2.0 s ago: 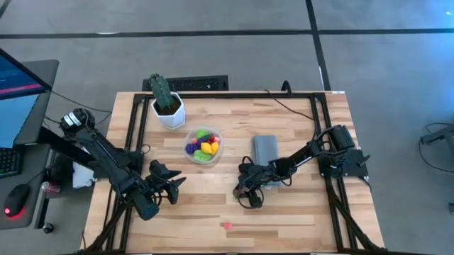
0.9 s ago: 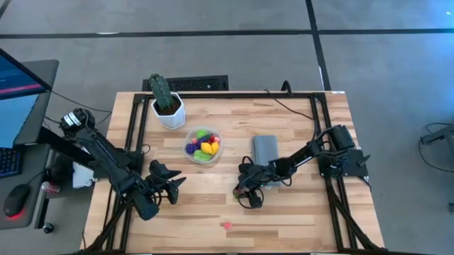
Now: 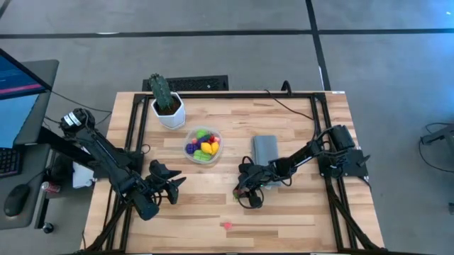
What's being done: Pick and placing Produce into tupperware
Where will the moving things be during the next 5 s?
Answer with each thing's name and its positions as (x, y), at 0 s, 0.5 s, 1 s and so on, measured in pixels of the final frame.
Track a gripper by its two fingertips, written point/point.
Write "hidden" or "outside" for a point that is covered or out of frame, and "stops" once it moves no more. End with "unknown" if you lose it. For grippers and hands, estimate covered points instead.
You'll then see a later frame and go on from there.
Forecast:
red toy strawberry: (237, 194) (237, 194) (237, 194) (237, 194) (237, 194) (234, 192) (226, 182) (217, 158) (211, 139) (214, 138) (215, 137)
robot's right gripper: (236, 199)/(234, 191) (236, 199)/(234, 191) (236, 199)/(234, 191) (236, 199)/(234, 191) (236, 199)/(234, 191) (234, 198)/(232, 190) (224, 186)/(222, 179) (209, 154)/(208, 147) (206, 143)/(206, 136) (212, 142)/(211, 135) (214, 141)/(214, 134)

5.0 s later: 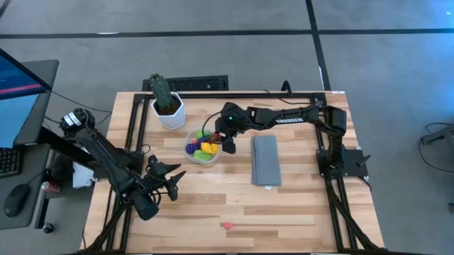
robot's left gripper: (181, 165)/(186, 171) (182, 165)/(186, 171) (182, 164)/(186, 170) (182, 164)/(186, 170) (182, 167)/(186, 173) (190, 184)/(191, 192) (201, 194)/(202, 202) (224, 216)/(223, 224) (227, 221)/(226, 229) stops
robot's right gripper: (214, 141)/(214, 134) (212, 140)/(212, 132) (212, 139)/(212, 132) (212, 142)/(212, 133) (230, 165)/(229, 157) (242, 191)/(241, 183) (235, 197)/(233, 186) (260, 178)/(259, 170) (273, 166)/(272, 159) stops

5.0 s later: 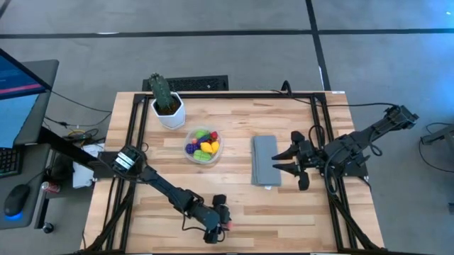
small pink toy fruit: (228, 225) (228, 224) (231, 221) (236, 215) (238, 198) (224, 173) (206, 154) (195, 145) (193, 141) (195, 138) (196, 137)
robot's left gripper: (230, 220)/(228, 229) (231, 219)/(229, 228) (230, 219)/(230, 224) (236, 216)/(235, 221) (242, 198)/(242, 202) (228, 170)/(228, 174) (208, 151)/(210, 155) (194, 143)/(195, 146) (191, 138)/(194, 141) (196, 136)/(198, 139) (198, 135)/(200, 138)
robot's right gripper: (273, 166)/(272, 158) (273, 165)/(272, 158) (273, 165)/(272, 158) (273, 165)/(272, 158) (273, 165)/(272, 159) (273, 165)/(272, 159) (273, 165)/(272, 159) (272, 162)/(271, 156) (270, 157)/(270, 151) stops

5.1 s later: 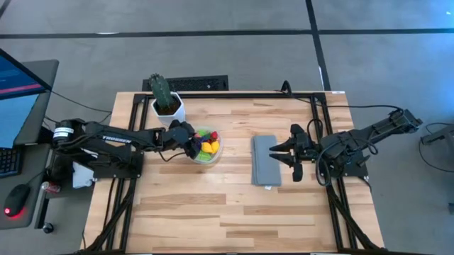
robot's left gripper: (197, 135)/(200, 138) (197, 135)/(200, 138) (199, 133)/(203, 139) (203, 135)/(207, 140) (210, 142)/(212, 149) (207, 140)/(204, 148) (177, 132)/(176, 141) (169, 135)/(168, 144) (168, 138)/(166, 147) (170, 143)/(167, 152) (170, 146)/(168, 155)
robot's right gripper: (270, 155)/(270, 148) (270, 155)/(270, 148) (270, 155)/(270, 148) (270, 155)/(270, 149) (269, 156)/(269, 149) (267, 145)/(266, 138) (271, 135)/(271, 129) (283, 132)/(284, 126) (293, 134)/(294, 128) (291, 136)/(292, 130) (291, 139)/(292, 133)

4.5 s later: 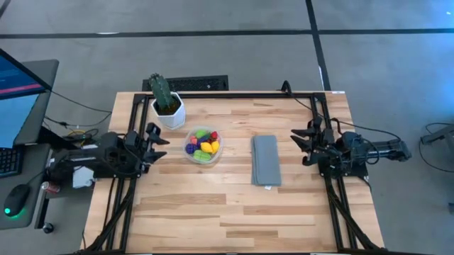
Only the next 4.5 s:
robot's left gripper: (170, 143)/(167, 152) (170, 146)/(168, 155) (175, 151)/(174, 160) stops
robot's right gripper: (291, 136)/(292, 130) (291, 139)/(292, 133) (285, 146)/(285, 140) stops

